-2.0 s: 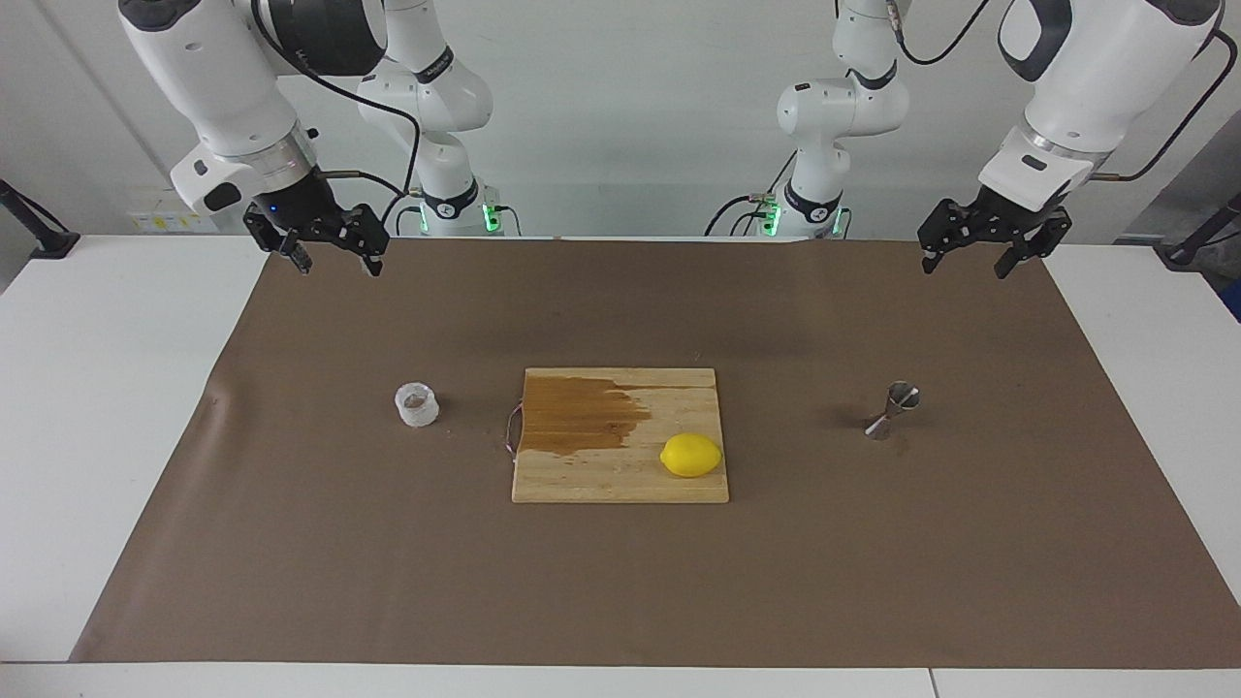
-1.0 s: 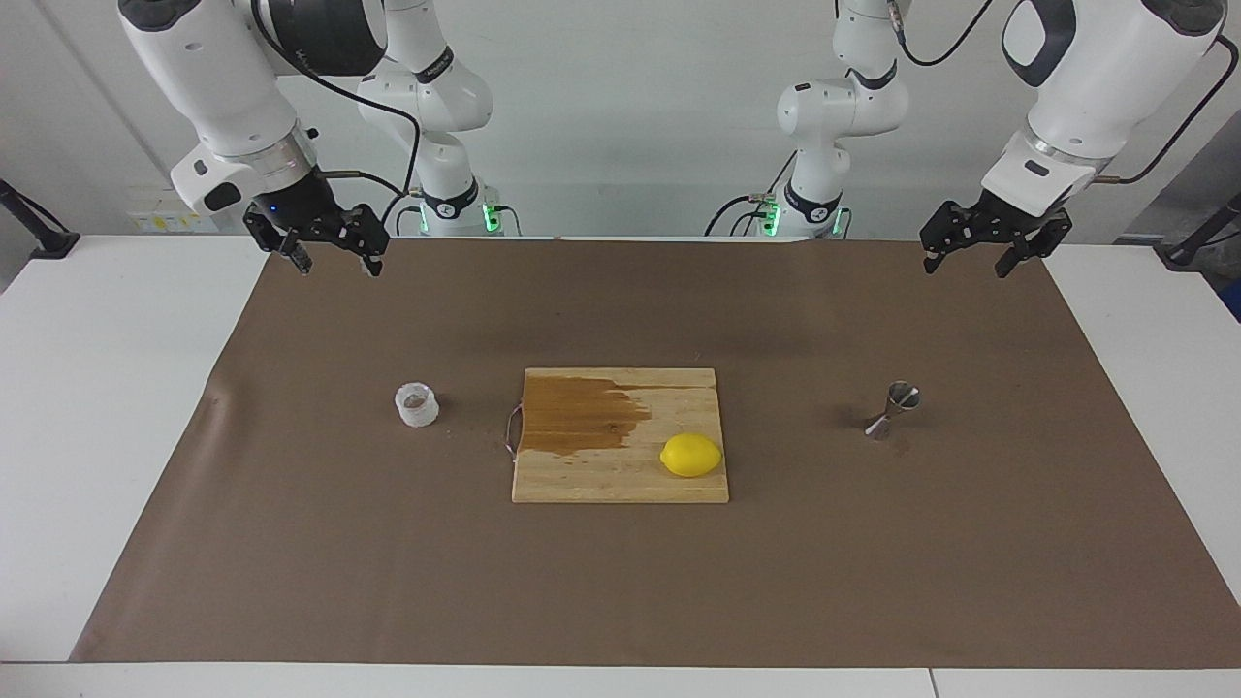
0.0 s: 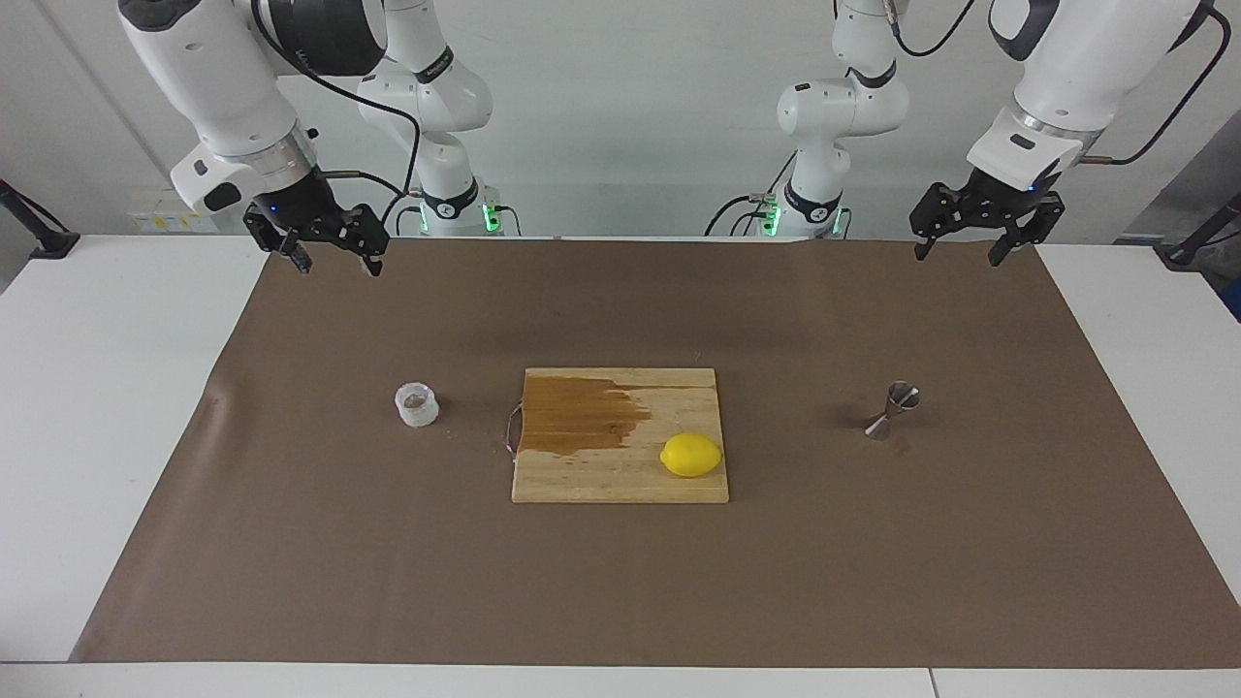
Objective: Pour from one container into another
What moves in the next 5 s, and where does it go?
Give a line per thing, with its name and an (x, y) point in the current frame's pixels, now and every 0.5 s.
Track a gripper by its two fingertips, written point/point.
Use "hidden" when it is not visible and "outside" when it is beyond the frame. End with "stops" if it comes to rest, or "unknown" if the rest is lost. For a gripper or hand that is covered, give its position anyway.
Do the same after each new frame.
robot's left gripper: (924, 254)/(993, 259) (891, 263)/(949, 265) (875, 308)/(921, 303) (860, 323)/(887, 304) (876, 345)/(892, 321) (907, 360)/(911, 326) (910, 391)/(909, 346) (906, 413)/(904, 367) stops

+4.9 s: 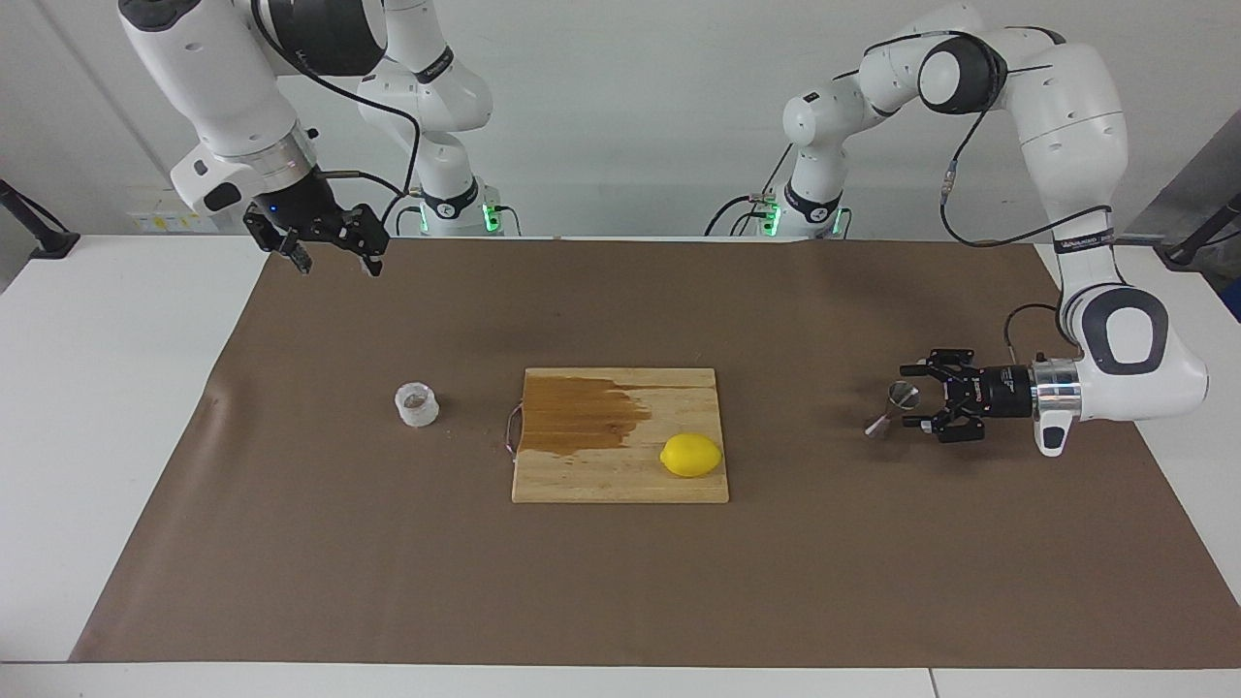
metal jigger: (892, 409) (892, 409) (889, 408) (866, 403) (808, 379) (718, 384) (627, 391) (576, 392) stops
robot's left gripper: (904, 421)/(902, 375) (900, 416)/(898, 379) (895, 410)/(894, 385) (873, 402)/(874, 379) (817, 382)/(822, 357) (707, 385)/(712, 358) (625, 395)/(626, 367) (576, 398)/(571, 371) (565, 397)/(559, 371) (569, 401)/(562, 376) (578, 408)/(566, 363)

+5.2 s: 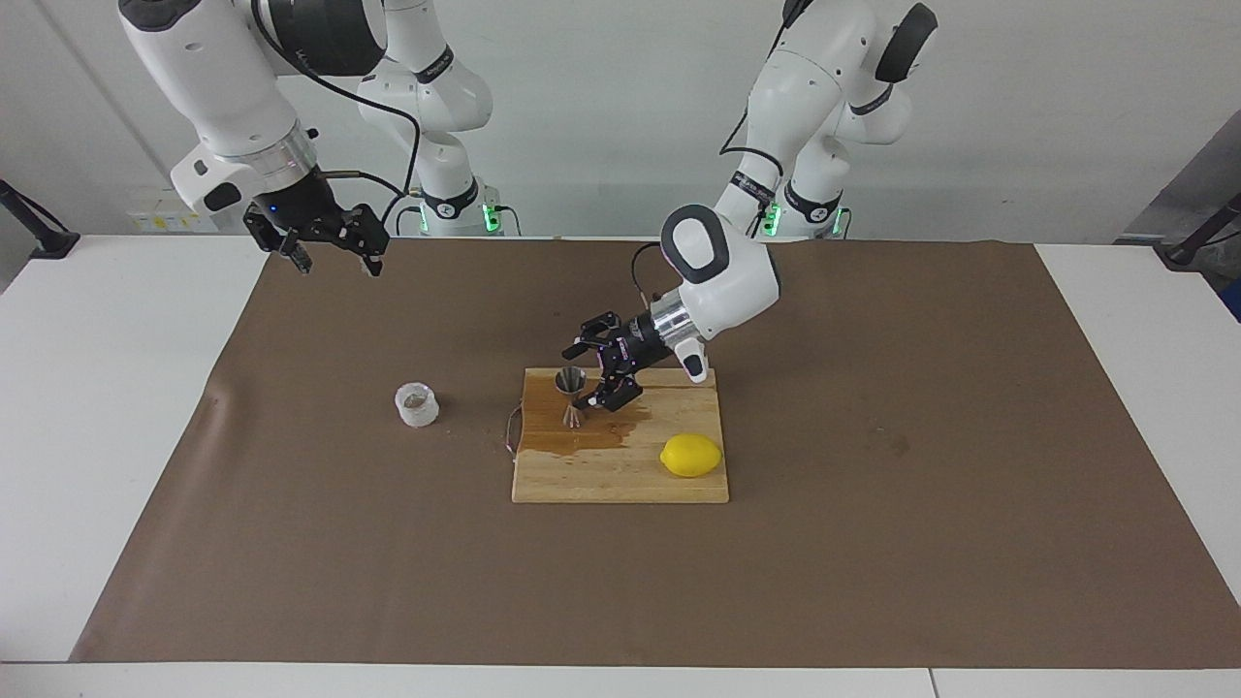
robot's left gripper: (573, 405)/(563, 358) (575, 373)/(573, 326) (652, 354)/(658, 309) (719, 350)/(731, 314) (740, 332)/(775, 313) (783, 313)/(835, 308) (862, 303)/(920, 302) (943, 285)/(1006, 283) (948, 270)/(1013, 267) stops
robot's right gripper: (309, 267)/(375, 270) (309, 267)/(375, 270) (309, 267)/(375, 270) (309, 263)/(375, 266) (286, 237)/(353, 225) (253, 295)/(311, 259) (316, 393)/(350, 346) (379, 425)/(403, 380) (408, 430)/(427, 386) (419, 430)/(433, 398) (420, 428)/(430, 405)

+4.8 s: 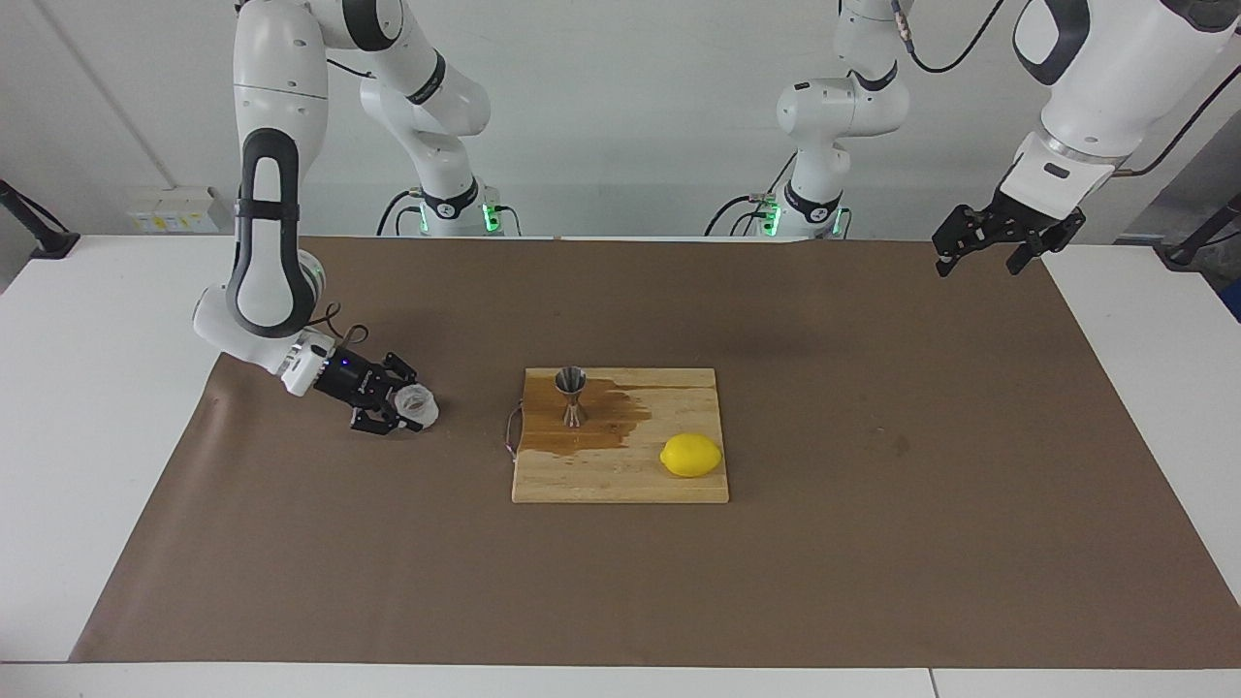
small translucent white cup: (417, 405) (417, 403) (461, 398) (507, 393) (523, 390) (537, 367) (543, 361) stops
robot's right gripper: (422, 427)/(431, 404) (433, 422)/(446, 397) (492, 416)/(507, 391) (511, 417)/(527, 393) (516, 407)/(531, 385) (521, 388)/(533, 368) (523, 386)/(535, 366) (525, 385)/(537, 365) (526, 384)/(538, 365) (525, 385)/(538, 365) (536, 381)/(548, 360)

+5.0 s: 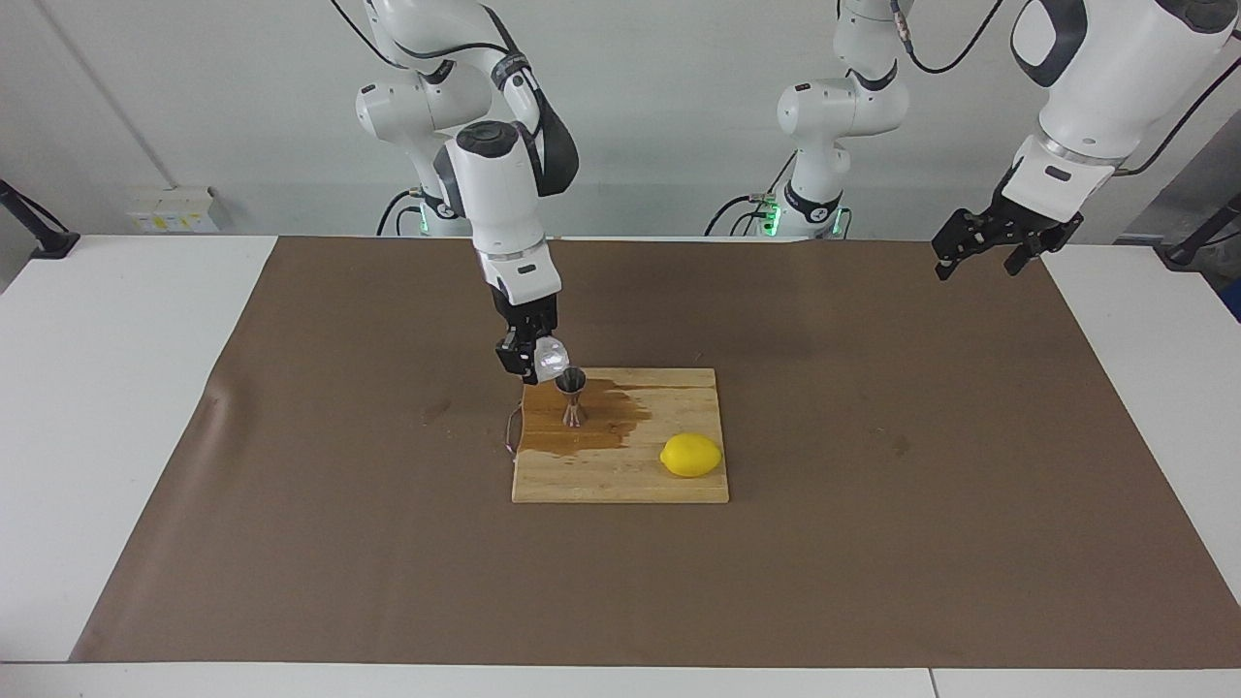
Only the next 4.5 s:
small translucent white cup: (549, 359) (522, 360) (449, 376) (416, 392) (414, 395) stops
robot's right gripper: (536, 381)/(548, 360) (512, 388)/(525, 365) (443, 402)/(458, 378) (413, 421)/(426, 398) (415, 418)/(427, 396) (422, 428)/(437, 399) (409, 420)/(432, 376) (407, 396)/(439, 353) (369, 362)/(421, 340) (370, 324)/(426, 330)

